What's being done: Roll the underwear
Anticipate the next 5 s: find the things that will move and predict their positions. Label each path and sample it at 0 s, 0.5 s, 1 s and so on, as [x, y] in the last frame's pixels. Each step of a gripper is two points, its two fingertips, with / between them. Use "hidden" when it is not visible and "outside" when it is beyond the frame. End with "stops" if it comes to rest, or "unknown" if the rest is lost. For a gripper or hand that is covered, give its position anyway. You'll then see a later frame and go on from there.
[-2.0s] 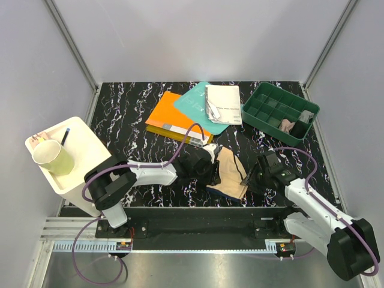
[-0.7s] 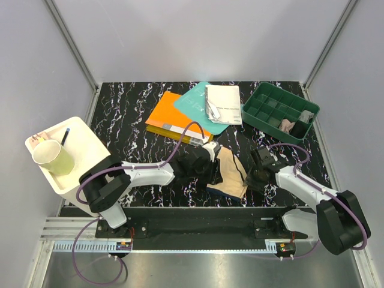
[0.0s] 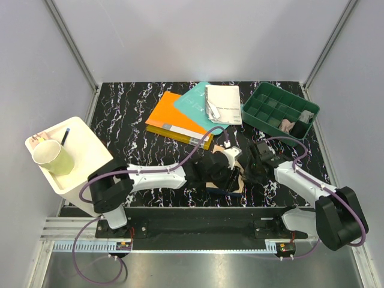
beige underwear with navy waistband: [226, 173] [223, 172] [223, 173] [220, 171] [217, 169] [217, 168] [217, 167] [216, 167] [215, 166] stops
robot's left gripper: [231, 182]/[239, 187] [232, 185]/[239, 190] [214, 176]/[222, 180] [215, 177]/[216, 177] [216, 176]/[216, 176] [213, 175]/[216, 177] [207, 178]/[209, 179] [210, 177]/[210, 177] [207, 177]/[208, 177] [196, 174]/[205, 175] [197, 173]/[207, 173]
robot's right gripper: [243, 179]/[243, 179] [242, 177]/[242, 177] [240, 173]/[240, 173] [238, 170]/[238, 170] [221, 165]/[221, 165] [216, 170]/[216, 170] [216, 171]/[216, 171] [212, 167]/[212, 167] [209, 169]/[209, 169] stops

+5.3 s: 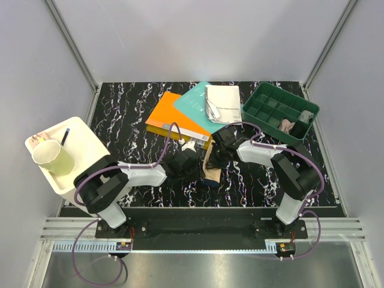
beige underwear with navy waistband: [213, 166] [213, 165] [212, 165] [212, 166] [212, 168] [211, 170] [210, 171] [209, 173] [209, 173] [209, 174] [209, 177]
robot's left gripper: [199, 175]/[204, 174] [204, 174]/[204, 174] [204, 174]/[204, 174] [201, 180]/[201, 180] [201, 181]/[201, 181] [201, 182]/[201, 182] [200, 184]/[200, 184] [196, 184]/[199, 185] [191, 184]/[202, 183] [195, 189]/[202, 188] [202, 190]/[202, 190]
robot's right gripper: [207, 168]/[207, 168] [206, 165]/[206, 165] [199, 163]/[204, 163] [219, 142]/[228, 145] [222, 157]/[228, 158] [222, 157]/[222, 157] [218, 154]/[228, 156] [212, 184]/[221, 187] [212, 185]/[219, 188] [211, 187]/[216, 190] [211, 188]/[217, 189]

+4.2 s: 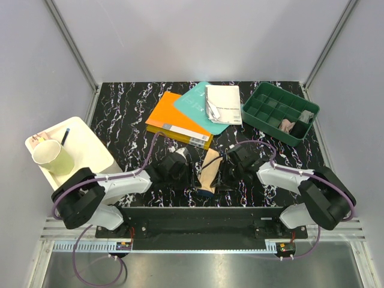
beige underwear with navy waistband: [209, 173] [209, 175] [209, 178] [210, 182] [210, 182] [210, 186] [213, 184] [210, 184] stops
robot's left gripper: [191, 186]/[201, 185] [201, 190]/[201, 190] [200, 193]/[200, 193] [196, 199]/[196, 199] [195, 198]/[195, 198] [194, 198]/[194, 198] [184, 184]/[193, 180] [184, 179]/[193, 178] [190, 181]/[197, 181] [191, 187]/[198, 187] [197, 186]/[197, 186]
robot's right gripper: [211, 186]/[217, 188] [211, 188]/[216, 190] [204, 184]/[211, 182] [197, 202]/[204, 194] [195, 210]/[202, 200] [196, 205]/[196, 205] [200, 202]/[200, 202] [195, 200]/[195, 200] [198, 198]/[198, 198] [199, 195]/[199, 195] [199, 195]/[199, 195]

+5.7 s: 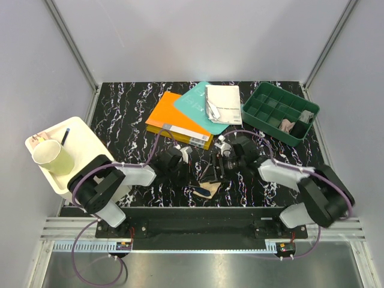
robot's left gripper: [199, 185]/[199, 185] [203, 184]/[203, 184] [203, 184]/[203, 184] [203, 184]/[203, 184] [200, 184]/[204, 183] [195, 181]/[204, 179] [200, 185]/[206, 185] [203, 186]/[203, 186] [201, 192]/[201, 192] [197, 195]/[197, 195] [194, 194]/[197, 194]
robot's right gripper: [201, 181]/[209, 182] [214, 193]/[224, 194] [212, 193]/[223, 194] [213, 191]/[218, 191] [215, 190]/[215, 190] [214, 190]/[214, 190] [213, 190]/[213, 190] [211, 189]/[215, 190] [202, 199]/[211, 192] [198, 206]/[204, 199] [199, 201]/[200, 200]

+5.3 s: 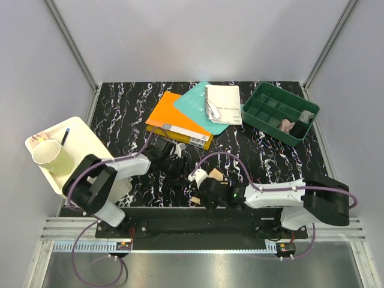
robot's left gripper: [187, 185]/[195, 183] [187, 184]/[196, 183] [192, 185]/[200, 185] [196, 188]/[202, 188] [202, 189]/[202, 189] [204, 188]/[204, 188] [204, 188]/[204, 188] [204, 188]/[204, 188] [204, 188]/[204, 188] [195, 186]/[202, 185] [192, 188]/[200, 187]
robot's right gripper: [202, 202]/[202, 202] [203, 197]/[203, 197] [205, 198]/[205, 198] [205, 197]/[205, 197] [203, 196]/[206, 197] [207, 185]/[216, 187] [215, 194]/[226, 199] [212, 190]/[222, 195] [215, 194]/[217, 195] [213, 193]/[213, 193] [209, 192]/[209, 192]

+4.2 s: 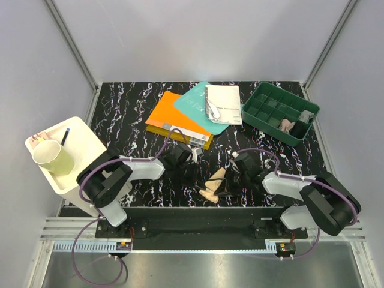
beige underwear with navy waistband: [214, 186] [209, 185] [206, 184] [206, 184] [208, 184] [208, 185] stops
robot's left gripper: [203, 188]/[205, 188] [191, 186]/[200, 186] [194, 188]/[201, 188] [198, 187]/[198, 187] [198, 187]/[198, 187] [197, 187]/[197, 187] [197, 187]/[197, 187] [187, 186]/[194, 185] [185, 184]/[192, 183] [192, 184]/[199, 184] [193, 184]/[200, 184]
robot's right gripper: [216, 194]/[216, 194] [211, 193]/[211, 193] [209, 192]/[209, 192] [207, 189]/[212, 190] [202, 185]/[211, 180] [197, 198]/[204, 190] [199, 196]/[202, 192] [200, 194]/[200, 194] stops

